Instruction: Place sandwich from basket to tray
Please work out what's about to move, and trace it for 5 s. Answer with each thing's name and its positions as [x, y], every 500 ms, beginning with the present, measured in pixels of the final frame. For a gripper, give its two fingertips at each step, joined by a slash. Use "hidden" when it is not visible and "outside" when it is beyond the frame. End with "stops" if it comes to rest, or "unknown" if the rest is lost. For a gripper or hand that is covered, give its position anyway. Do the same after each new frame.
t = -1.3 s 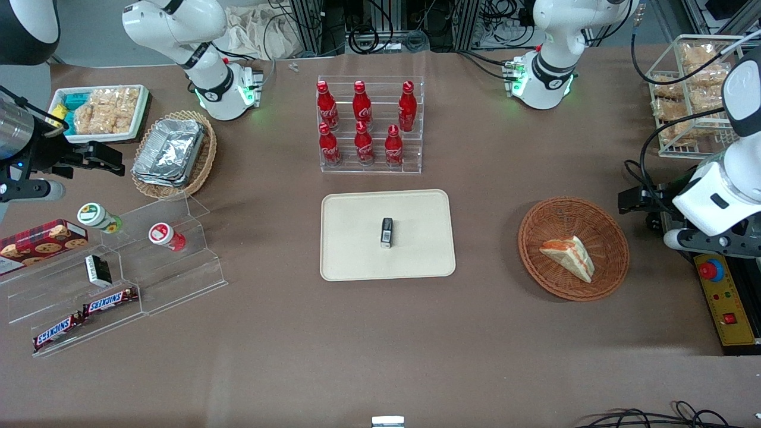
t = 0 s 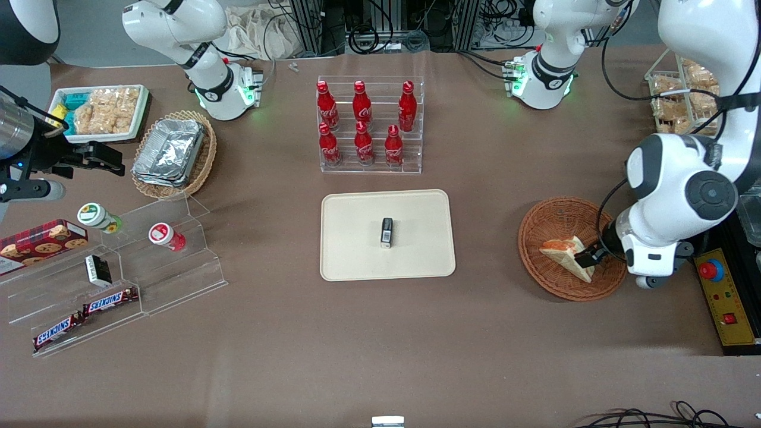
triangular sandwich: [571, 257] [571, 257] [571, 257] [570, 257] [576, 259] [562, 251] [537, 240] hidden hidden hidden [430, 241]
gripper: [583, 264]/[607, 240] [573, 271]/[590, 243] [571, 272]/[585, 245] [571, 271]/[581, 250] [578, 270]/[583, 260] [588, 257]/[593, 251] [489, 234]/[497, 231] [424, 240]/[431, 240] [427, 239]/[433, 238] [422, 241]/[440, 241] [429, 252]/[465, 248]

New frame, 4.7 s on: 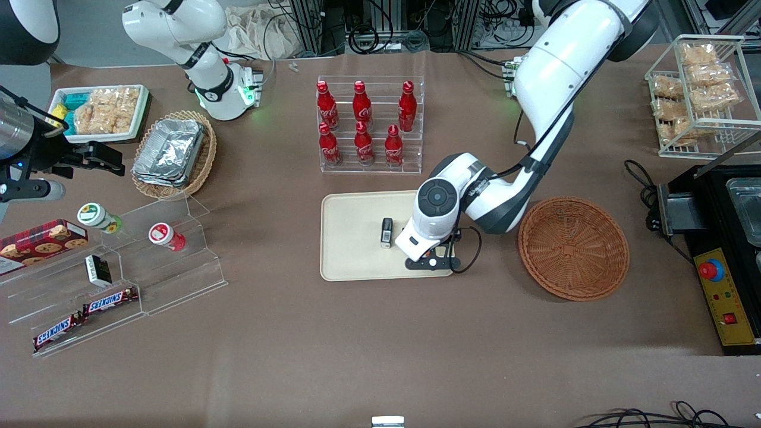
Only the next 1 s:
gripper: [416, 246]/[443, 246] [451, 243]/[491, 240] [542, 210]/[588, 215]

